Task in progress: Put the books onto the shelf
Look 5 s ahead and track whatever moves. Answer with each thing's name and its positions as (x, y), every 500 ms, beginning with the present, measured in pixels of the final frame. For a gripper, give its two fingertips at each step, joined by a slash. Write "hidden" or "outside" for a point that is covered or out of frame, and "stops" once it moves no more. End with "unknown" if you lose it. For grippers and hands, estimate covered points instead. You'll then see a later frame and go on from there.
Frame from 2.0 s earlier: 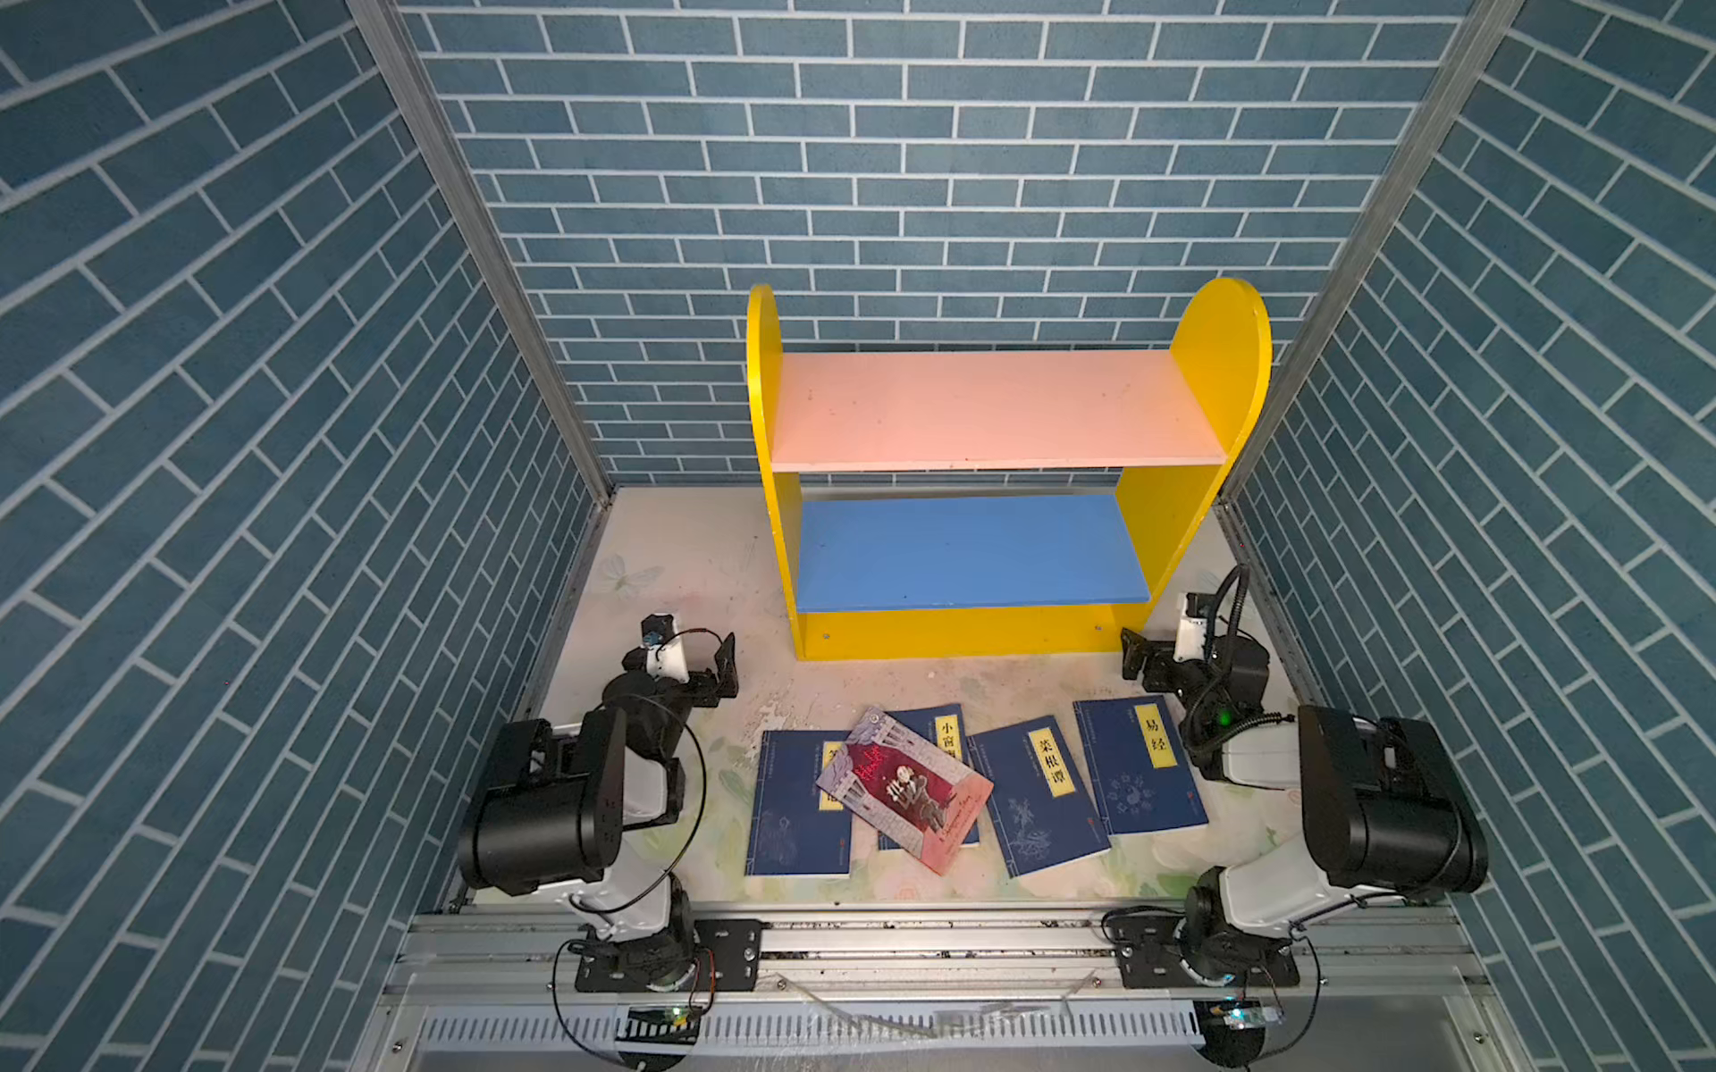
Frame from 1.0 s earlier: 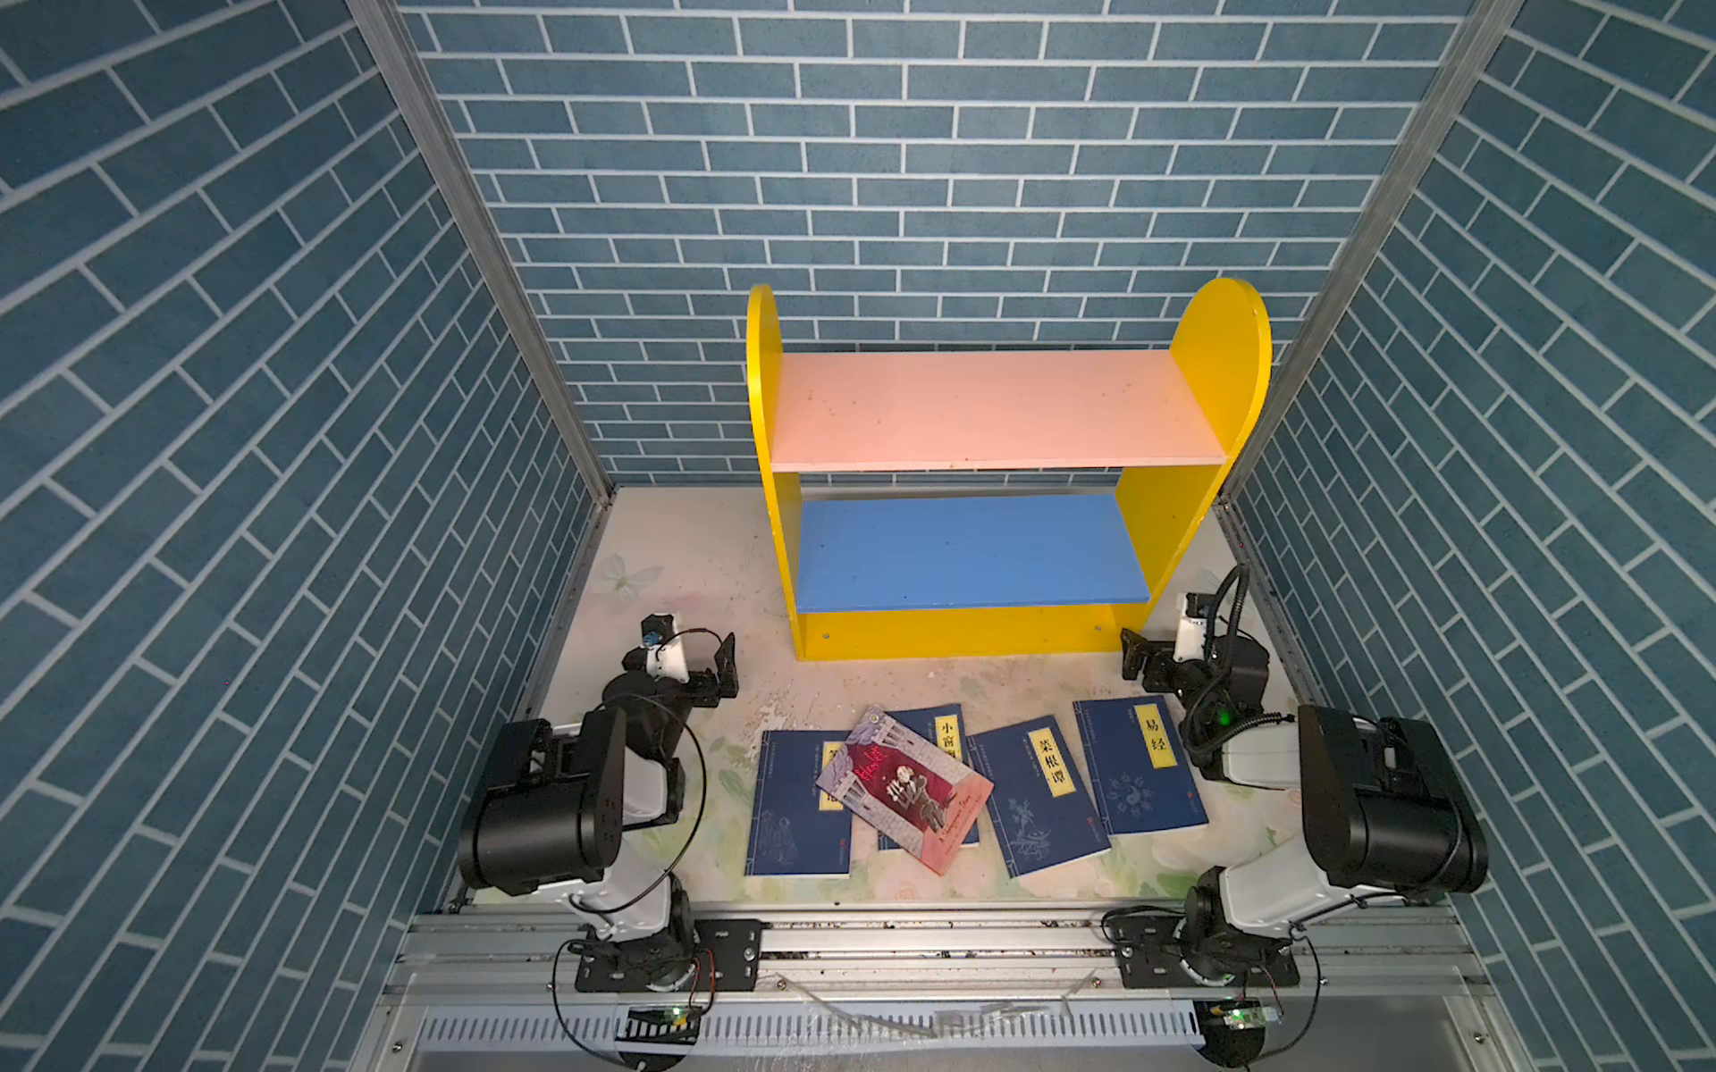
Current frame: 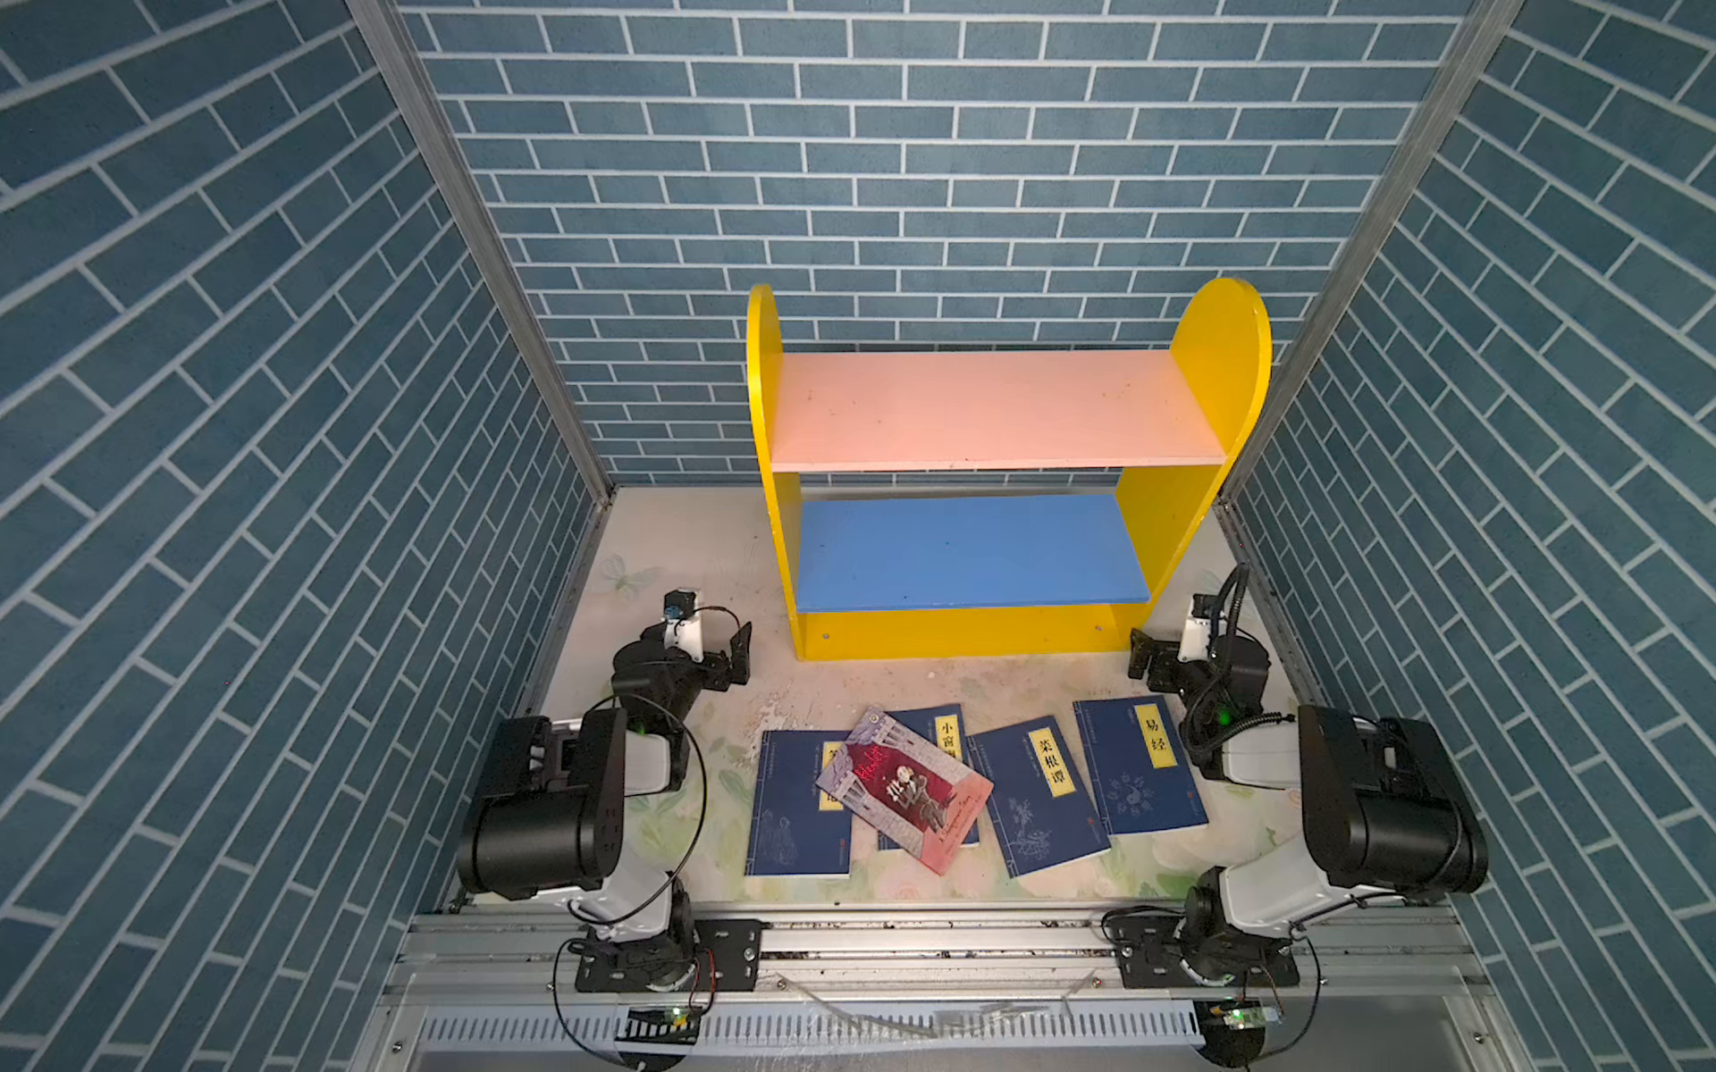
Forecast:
robot's left gripper: (687, 618)/(748, 627) (685, 623)/(747, 633) (678, 612)/(743, 623) (660, 589)/(729, 598) (674, 610)/(741, 611) (726, 644)/(778, 638) (756, 653)/(814, 668) (802, 719)/(851, 712) (814, 766)/(859, 750) (818, 784)/(865, 769) (827, 769)/(872, 761)
robot's right gripper: (1135, 633)/(1197, 637) (1142, 630)/(1205, 636) (1170, 625)/(1233, 635) (1202, 617)/(1260, 641) (1145, 678)/(1188, 698) (1075, 708)/(1115, 713) (995, 736)/(1032, 726) (967, 765)/(1000, 753) (972, 777)/(1002, 768) (980, 792)/(1009, 787) (968, 788)/(994, 786)

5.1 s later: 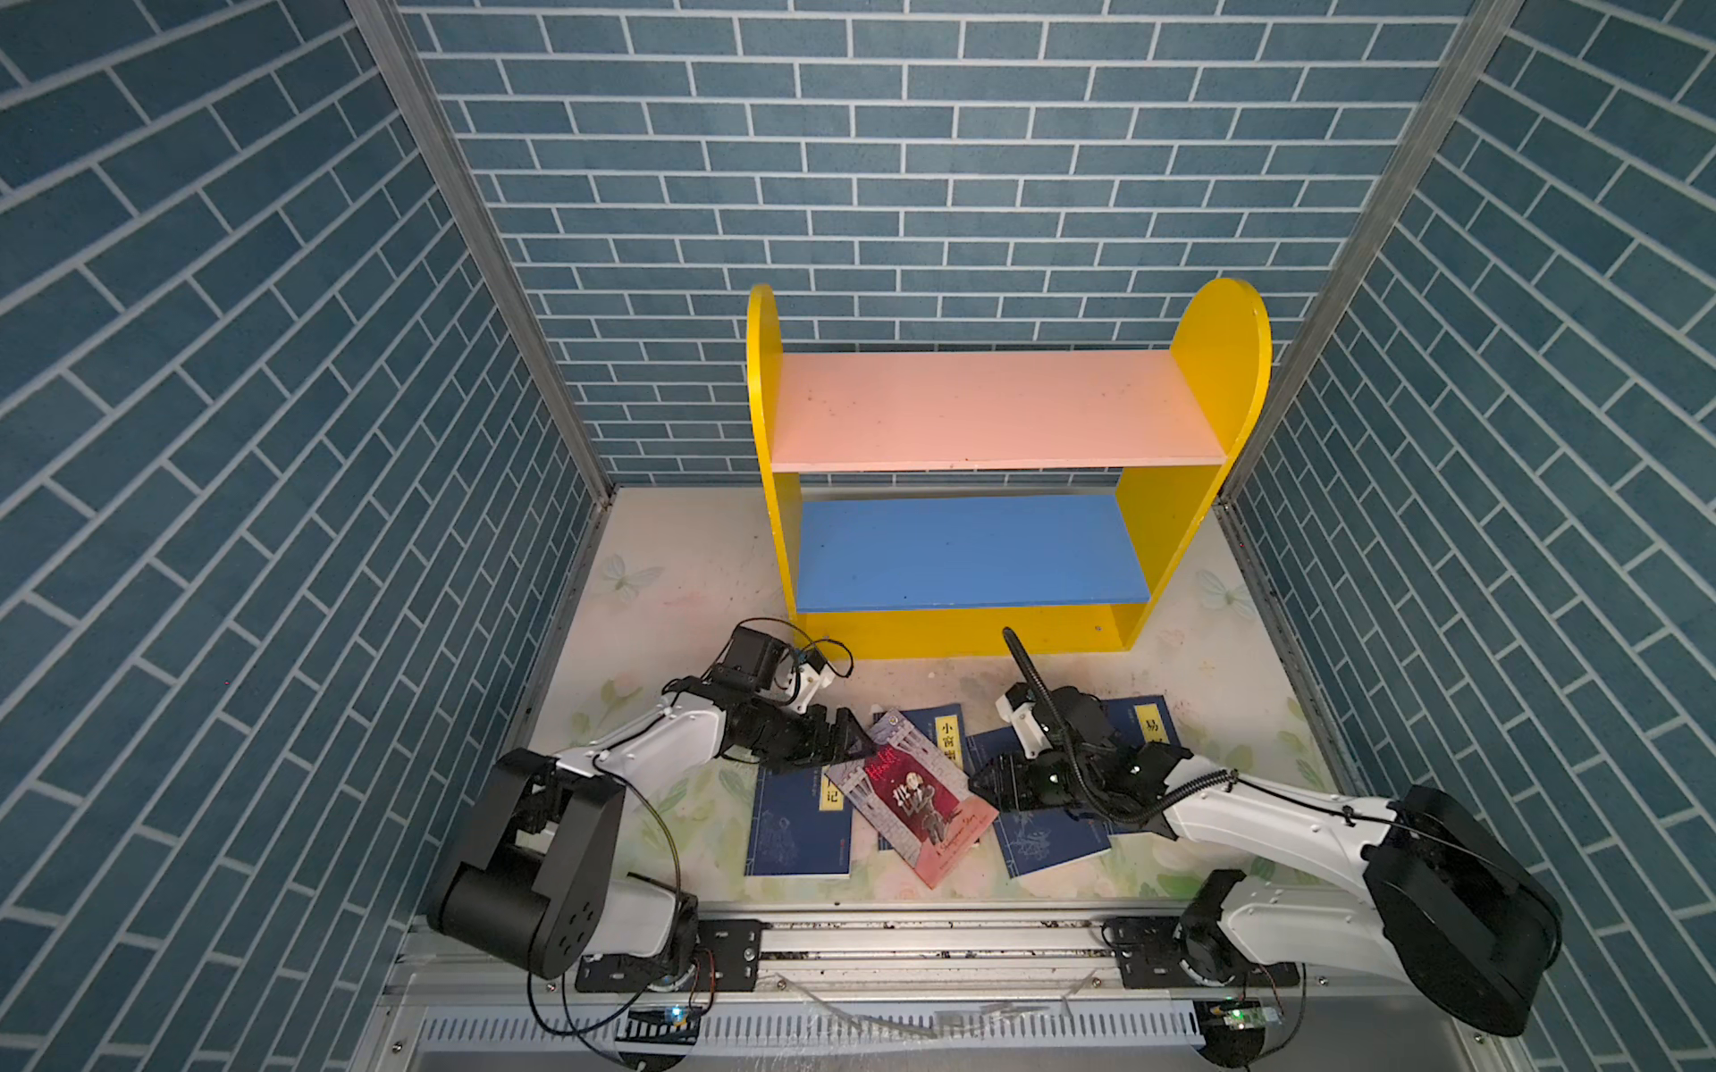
pink and red illustrated book: (912, 796) (917, 796) (917, 796) (917, 796) (920, 790) (930, 776) (932, 766) (929, 762) (922, 759) stops
robot's left gripper: (830, 758)/(874, 750) (815, 778)/(862, 769) (816, 784)/(863, 774) (824, 780)/(867, 768) (826, 777)/(869, 764) (822, 778)/(865, 765) (855, 767)/(892, 760) (867, 755)/(902, 749) (876, 739)/(900, 736) (892, 734)/(895, 733) (891, 728)/(893, 728)
robot's right gripper: (970, 786)/(996, 784) (964, 770)/(990, 764) (941, 767)/(965, 758) (935, 768)/(954, 760) (945, 760)/(945, 759) (967, 747)/(968, 747) (968, 738)/(969, 738) (960, 743)/(960, 743) (958, 748)/(959, 748) (950, 750)/(951, 750) (953, 735)/(973, 735)

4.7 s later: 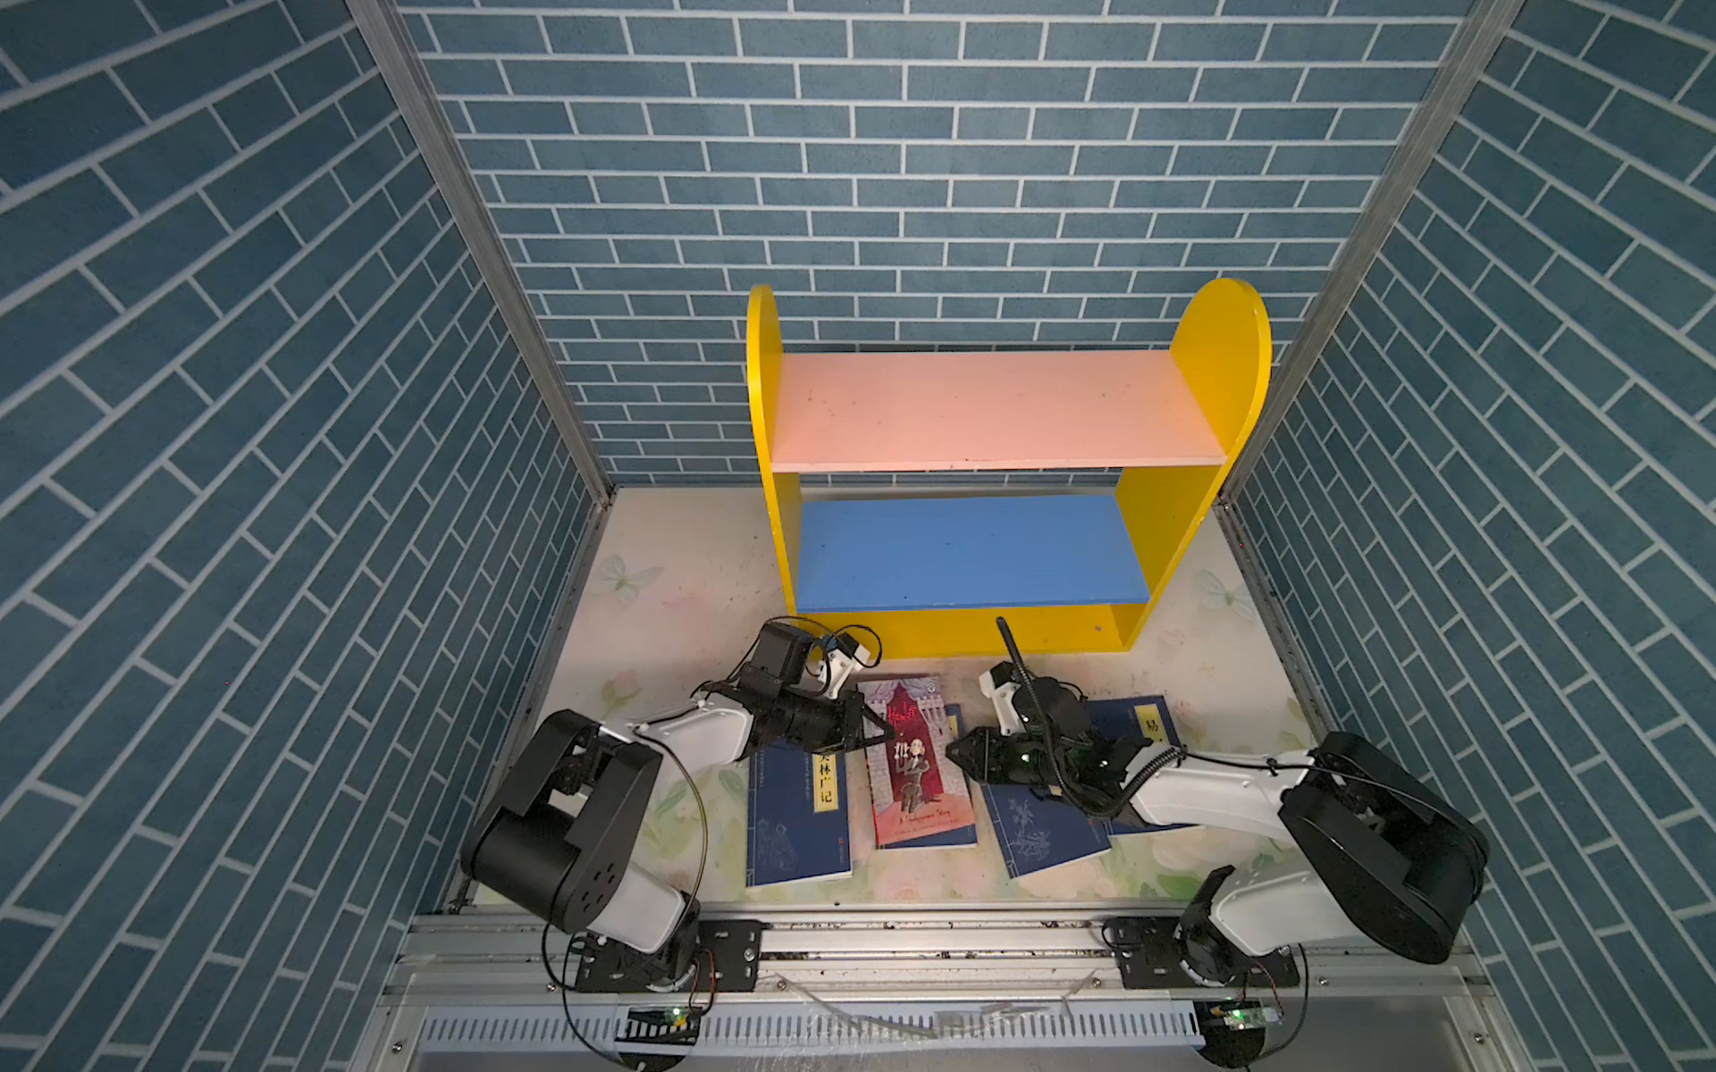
pink and red illustrated book: (914, 758) (914, 754) (914, 750) (914, 741) (913, 734) (910, 736) (907, 737) (905, 678) (892, 551) (879, 488) (877, 492)
robot's left gripper: (891, 735)/(893, 734) (893, 732)/(895, 733) (894, 726)/(894, 727) (894, 711)/(895, 711) (889, 704)/(890, 705) (873, 680)/(880, 684) (878, 675)/(879, 675) (876, 627)/(876, 628) (847, 498)/(848, 498) (814, 454)/(814, 453) (814, 460)/(814, 459)
robot's right gripper: (947, 752)/(958, 753) (963, 719)/(986, 717) (947, 735)/(955, 731) (942, 743)/(943, 740) (937, 742)/(937, 741) (934, 744)/(934, 744) (931, 744)/(931, 742) (983, 698)/(986, 686) (1031, 667)/(1030, 645) (969, 612)/(969, 600) (932, 577)/(931, 565)

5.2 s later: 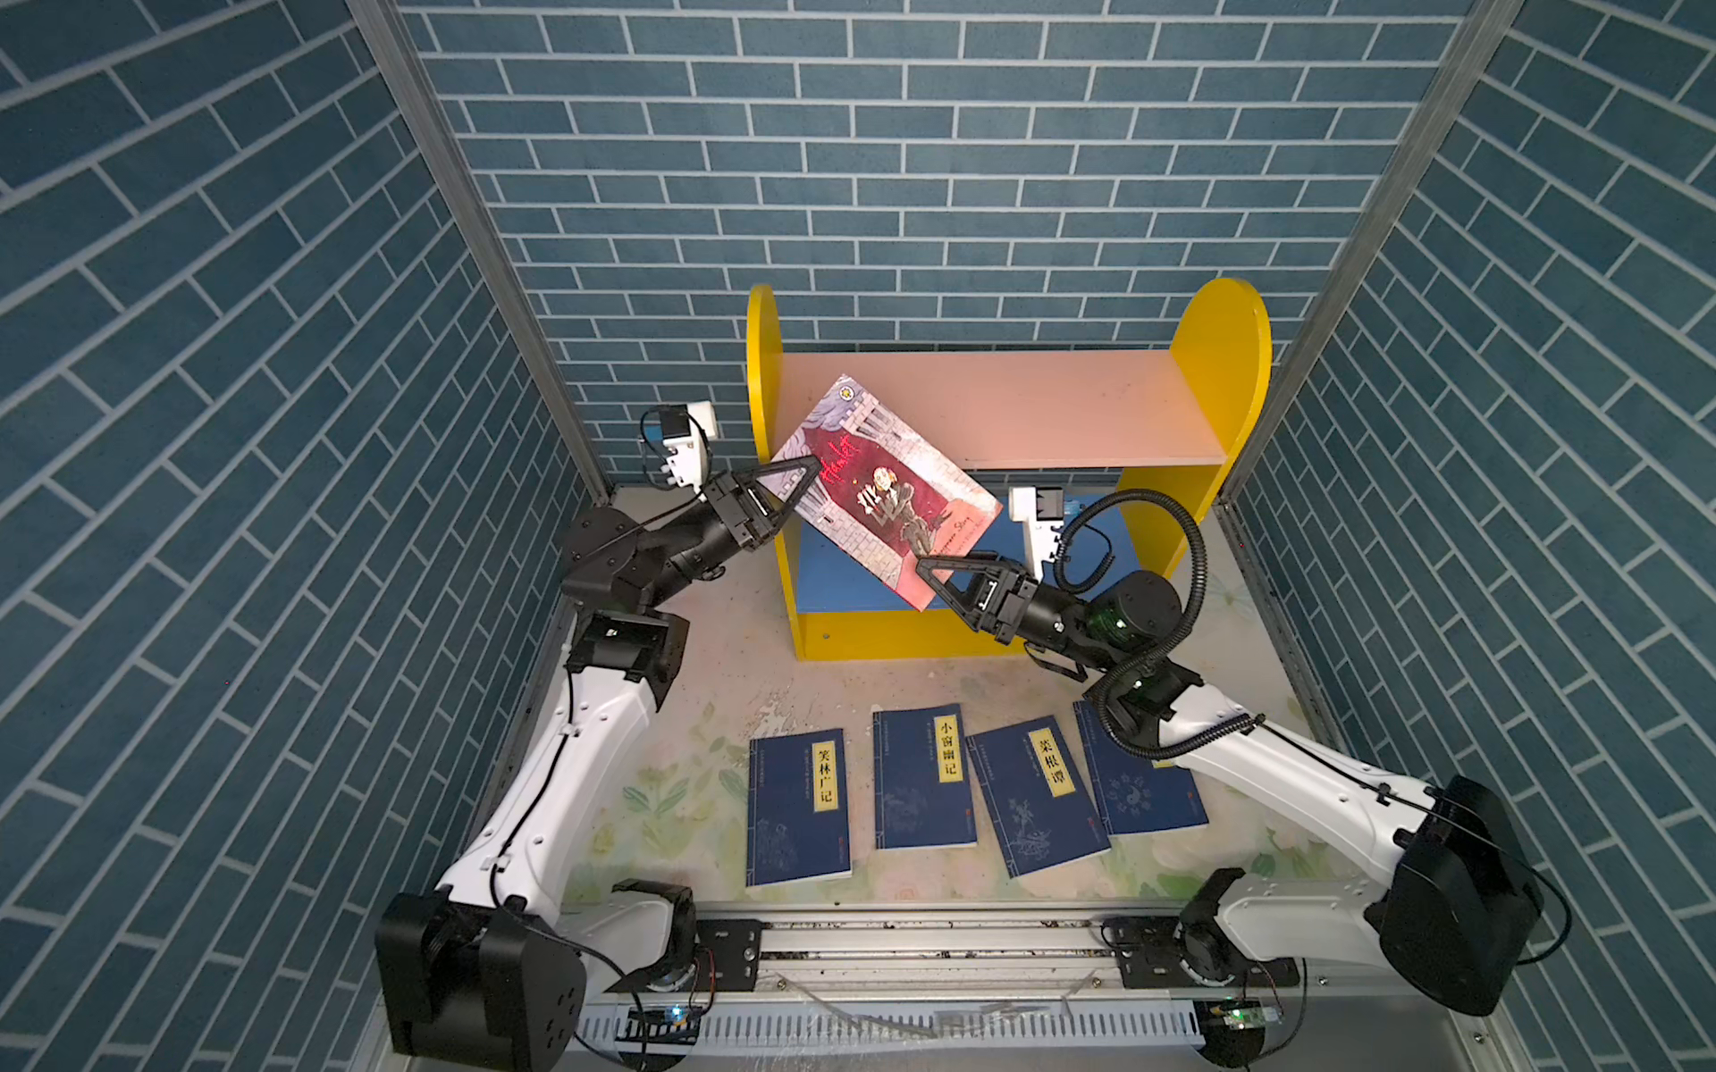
pink and red illustrated book: (877, 493) (879, 501) (925, 555) (933, 577) (928, 545) (928, 512) (927, 507) (923, 485) (917, 440) (911, 394) (888, 379)
robot's left gripper: (815, 461)/(815, 460) (816, 472)/(818, 467) (834, 525)/(839, 530) (869, 571)/(868, 574) (872, 536)/(872, 537) (870, 518)/(870, 518) (869, 513)/(869, 513) (860, 508)/(866, 508) (787, 489)/(815, 500) (772, 484)/(808, 498) (774, 475)/(810, 490)
robot's right gripper: (919, 563)/(919, 555) (917, 563)/(917, 562) (1009, 595)/(1009, 593) (1001, 623)/(1000, 622) (1010, 599)/(1006, 590) (1007, 565)/(1003, 561) (1004, 546)/(1003, 546) (999, 538)/(999, 538) (1018, 464)/(1018, 465) (980, 424)/(981, 426) (930, 415)/(931, 417)

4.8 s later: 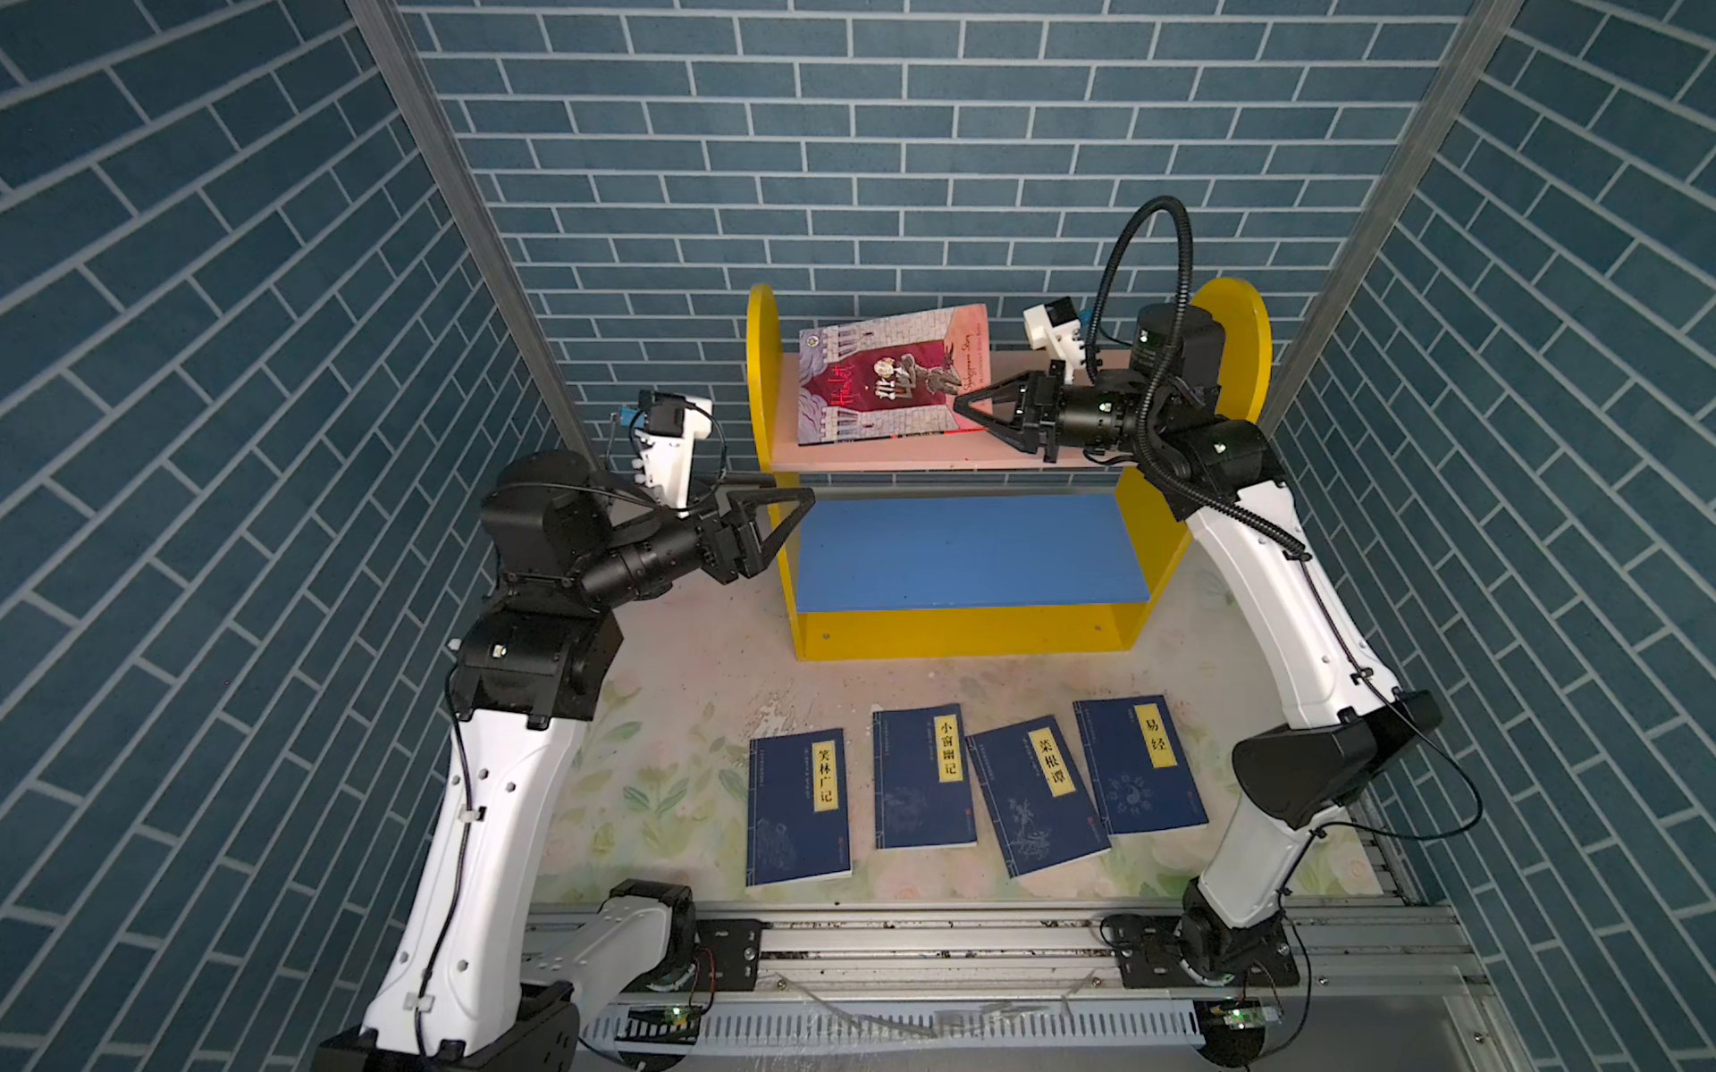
pink and red illustrated book: (893, 375) (881, 386) (872, 397) (875, 407) stops

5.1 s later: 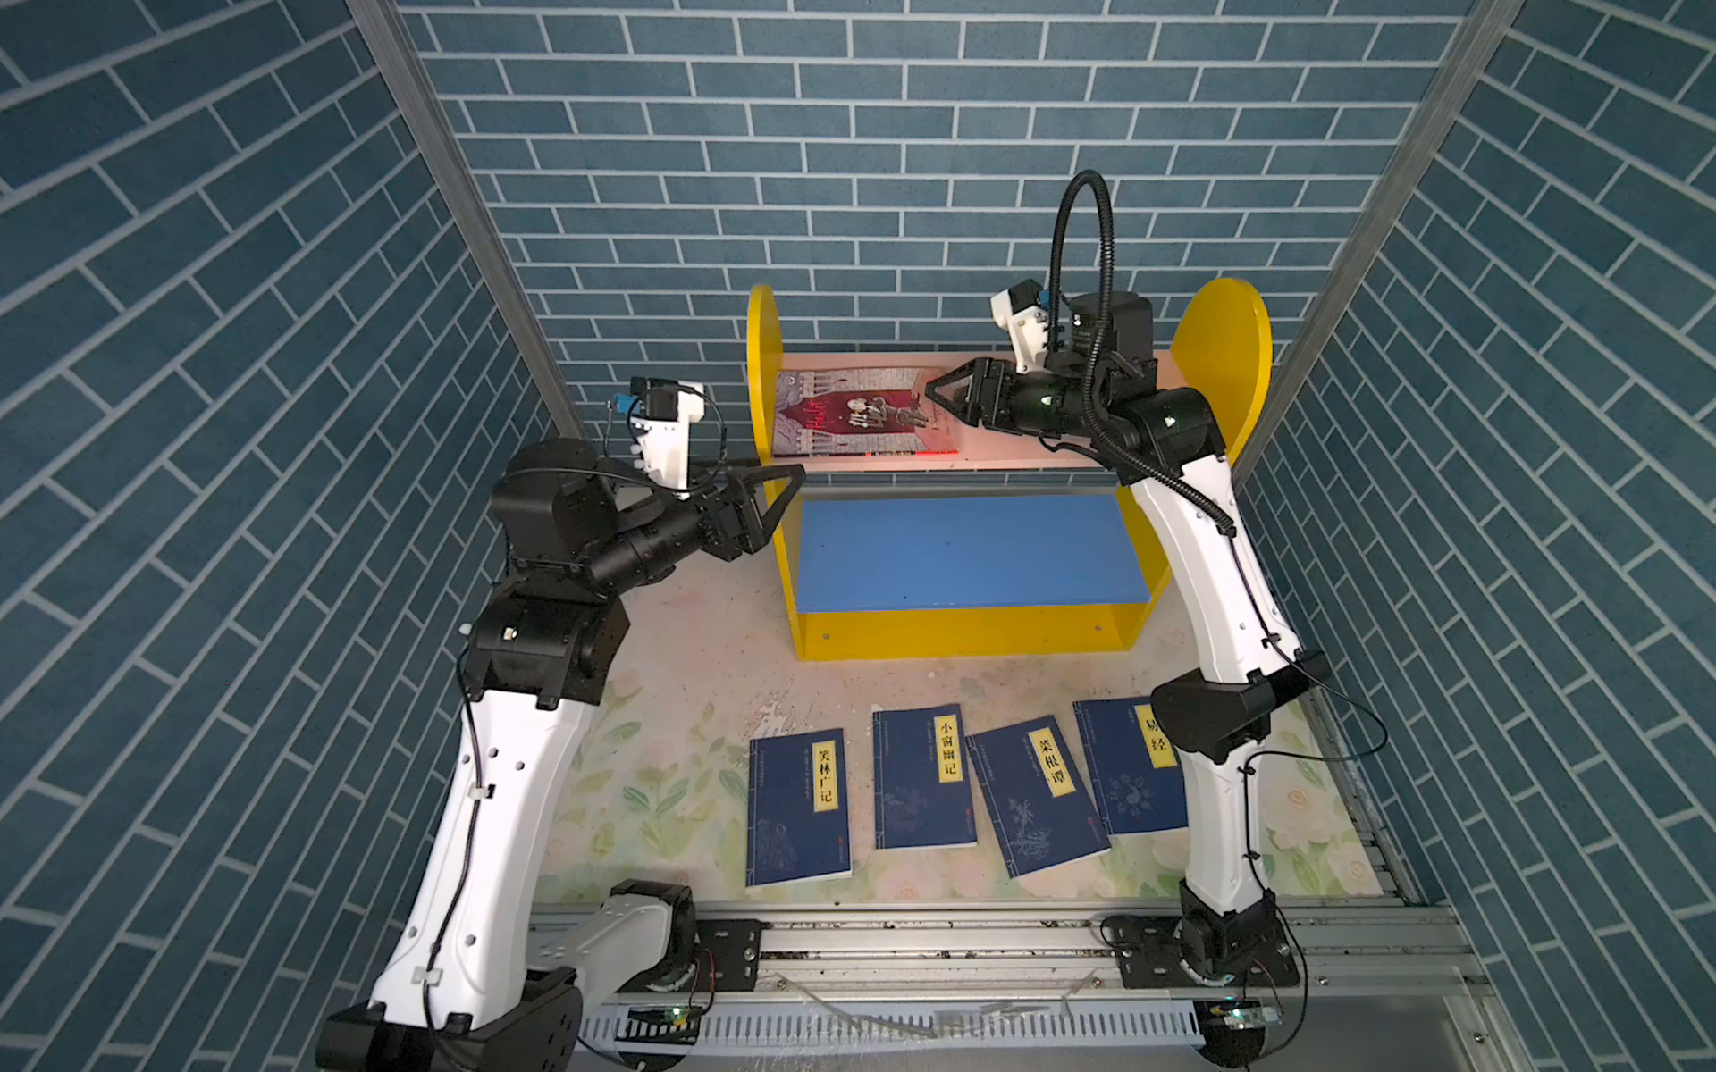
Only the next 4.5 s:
robot's left gripper: (759, 459)/(800, 470) (741, 571)/(785, 579) (760, 708)/(799, 699) (782, 724)/(817, 715) (828, 734)/(861, 733) (857, 741)/(889, 742) (870, 767)/(903, 770) (879, 770)/(909, 774) (854, 722)/(884, 731) (853, 714)/(878, 719)
robot's right gripper: (927, 389)/(953, 395) (1031, 371)/(1061, 371) (1030, 678)/(1052, 666) (994, 765)/(1017, 764) (970, 762)/(992, 766) (957, 771)/(979, 776) (945, 775)/(966, 779) (947, 777)/(954, 779) (954, 751)/(957, 752) (960, 735)/(962, 736)

